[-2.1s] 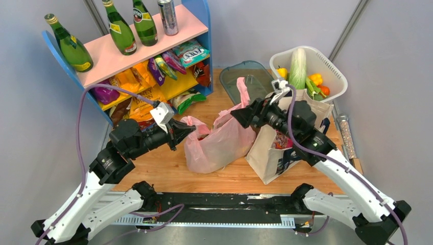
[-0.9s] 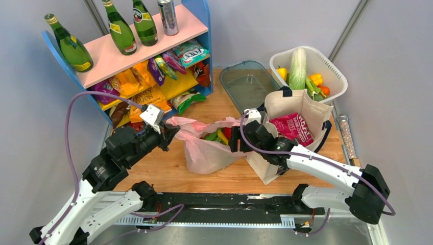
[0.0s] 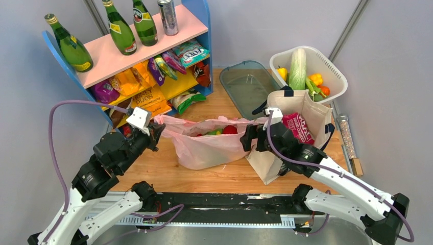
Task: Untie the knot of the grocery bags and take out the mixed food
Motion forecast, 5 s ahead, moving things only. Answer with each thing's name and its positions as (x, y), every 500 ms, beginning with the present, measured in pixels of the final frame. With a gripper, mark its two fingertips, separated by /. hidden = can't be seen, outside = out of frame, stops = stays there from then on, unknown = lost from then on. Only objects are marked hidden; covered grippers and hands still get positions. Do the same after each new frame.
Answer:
pink plastic bag: (210, 141) (212, 142) (211, 142) (211, 143) (212, 145) (211, 152) (210, 155) (211, 155) (209, 156) (207, 156) (204, 156)
green lettuce: (210, 137) (211, 146) (211, 147) (211, 147) (210, 148) (209, 152) (208, 154) (208, 155) (208, 156) (207, 156) (203, 157)
yellow banana: (220, 138) (221, 142) (222, 143) (222, 143) (222, 146) (223, 153) (226, 156) (223, 156) (220, 156) (218, 156) (214, 155)
robot's left gripper: (165, 124)/(165, 124) (175, 124)/(175, 124) (172, 124)/(172, 124) (172, 125)/(172, 125) (173, 126)/(173, 126) (175, 128)/(175, 128) (178, 137)/(178, 137) stops
robot's right gripper: (241, 139)/(261, 135) (231, 151)/(241, 135) (228, 150)/(238, 134) (214, 132)/(223, 117) (213, 158)/(225, 148) (221, 178)/(238, 166) (212, 155)/(227, 147) (199, 159)/(215, 151) (195, 164)/(210, 156) (200, 146)/(216, 147) (192, 152)/(204, 153)

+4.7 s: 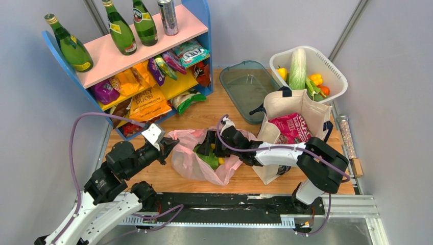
pink plastic bag: (206, 156) (202, 156) (205, 153) (207, 147) (206, 142) stops
green lettuce: (207, 156) (200, 157) (205, 150) (217, 135) (228, 117) (245, 86) (283, 58) (312, 57) (326, 60) (325, 69) (326, 75)
yellow banana: (217, 155) (210, 154) (214, 153) (218, 150) (216, 147) (213, 146) stops
robot's left gripper: (179, 139)/(179, 139) (180, 140)/(180, 140) (177, 137)/(177, 137) (170, 134)/(170, 134) (160, 122)/(160, 122) (148, 123)/(148, 123) (152, 123)/(152, 123) (154, 123)/(154, 123) stops
robot's right gripper: (197, 150)/(212, 151) (191, 154)/(197, 154) (200, 148)/(200, 148) (218, 134)/(219, 134) (232, 121)/(233, 120) (245, 84)/(246, 84) (285, 52)/(286, 52) (320, 49)/(321, 49) (328, 50)/(329, 50) (325, 60)/(325, 60) (316, 61)/(334, 66)

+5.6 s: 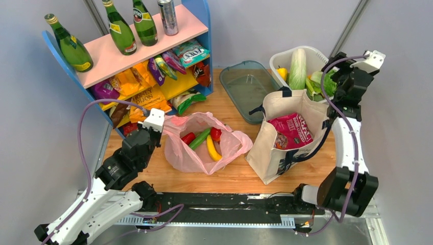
robot's left gripper: (156, 124)/(156, 124) (167, 127)/(167, 127) (174, 129)/(174, 129) (174, 129)/(174, 129) (174, 129)/(174, 129) (174, 129)/(174, 129) (174, 129)/(174, 129) (174, 129)/(174, 129) (175, 129)/(175, 129) (174, 128)/(174, 128) (171, 128)/(171, 128)
robot's right gripper: (332, 57)/(353, 68) (250, 92)/(264, 83) (202, 149)/(208, 138) (205, 150)/(213, 145) (205, 156)/(213, 151) (207, 153)/(214, 149) (210, 153)/(217, 148) (210, 152)/(214, 150) (206, 157)/(210, 153) (205, 153)/(209, 148) (204, 155)/(206, 150)

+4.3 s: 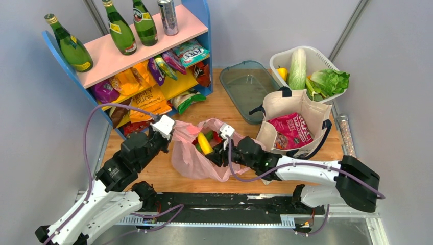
pink plastic bag: (206, 149) (208, 148) (207, 147) (207, 146) (205, 142) (200, 141) (198, 141) (199, 141) (200, 142) (203, 149) (205, 153)
yellow banana: (206, 146) (205, 144) (203, 134) (214, 104) (239, 75) (242, 81) (241, 88) (242, 94) stops
red chili pepper: (195, 141) (194, 141) (194, 141) (193, 141) (190, 141) (187, 141) (185, 141) (185, 141) (185, 141) hidden hidden
robot's left gripper: (174, 128)/(174, 128) (172, 128)/(172, 128) (172, 128)/(172, 128) (167, 127)/(167, 127) (152, 125)/(152, 125) (143, 124)/(143, 124) (143, 124)/(143, 124) (145, 124)/(145, 124) (148, 124)/(148, 124) (168, 126)/(168, 126) (183, 133)/(183, 133)
robot's right gripper: (206, 155)/(209, 151) (203, 153)/(206, 149) (202, 150)/(204, 144) (207, 105)/(211, 101) (238, 78)/(243, 76) (237, 81)/(241, 80) (237, 89)/(241, 88) (238, 94)/(243, 93) (237, 93)/(246, 92) (243, 81)/(253, 79) (223, 118)/(230, 108)

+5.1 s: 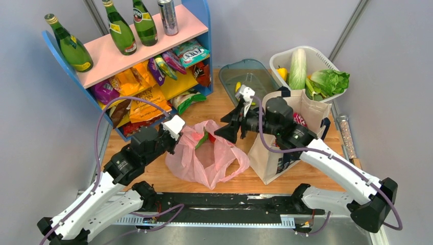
pink plastic bag: (205, 154) (204, 154) (209, 151) (214, 149) (215, 146) (215, 143) (214, 141) (214, 140) (214, 139) (214, 138) (206, 137)
red apple: (212, 137) hidden hidden hidden hidden hidden hidden hidden hidden (231, 102) (244, 90)
green cucumber: (201, 141) (202, 142) (206, 141) (209, 141) (210, 139) (211, 137) (212, 135) (212, 135) (213, 134) (213, 134) (206, 135)
robot's left gripper: (182, 133)/(182, 133) (180, 132)/(180, 132) (177, 130)/(177, 130) (177, 130)/(177, 130) (179, 131)/(179, 131) (179, 131)/(179, 131) (179, 131)/(179, 131) (178, 130)/(178, 130) (172, 129)/(172, 129) (166, 128)/(166, 128) (147, 125)/(147, 125)
robot's right gripper: (214, 131)/(220, 120) (199, 158)/(204, 148) (219, 151)/(228, 141) (225, 148)/(235, 139) (214, 136)/(222, 130) (220, 130)/(231, 123) (221, 128)/(232, 122) (219, 130)/(228, 124) (214, 135)/(221, 126) (226, 109)/(235, 101) (253, 77)/(264, 74)

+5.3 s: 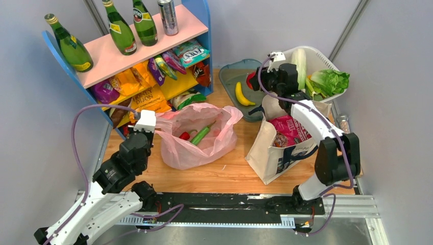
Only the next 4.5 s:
pink plastic bag: (199, 135) (199, 136) (200, 136) (200, 136) (202, 139) (205, 144) stops
red apple: (254, 81) (250, 91) (246, 101) (245, 104) (248, 106) (254, 108) stops
robot's left gripper: (143, 125)/(143, 125) (145, 125)/(145, 125) (146, 124)/(146, 124) (147, 124)/(147, 124) (153, 124)/(153, 124) (167, 126)/(167, 126) (169, 127)/(169, 127) (169, 126)/(177, 131) (185, 107)/(200, 124) (201, 117)/(212, 135)
robot's right gripper: (250, 80)/(261, 78) (247, 90)/(256, 87) (244, 101)/(252, 98) (240, 103)/(252, 99) (242, 97)/(256, 92) (240, 89)/(254, 80) (207, 139)/(214, 133) (195, 163)/(203, 158) (201, 170)/(208, 164) (206, 170)/(216, 164)

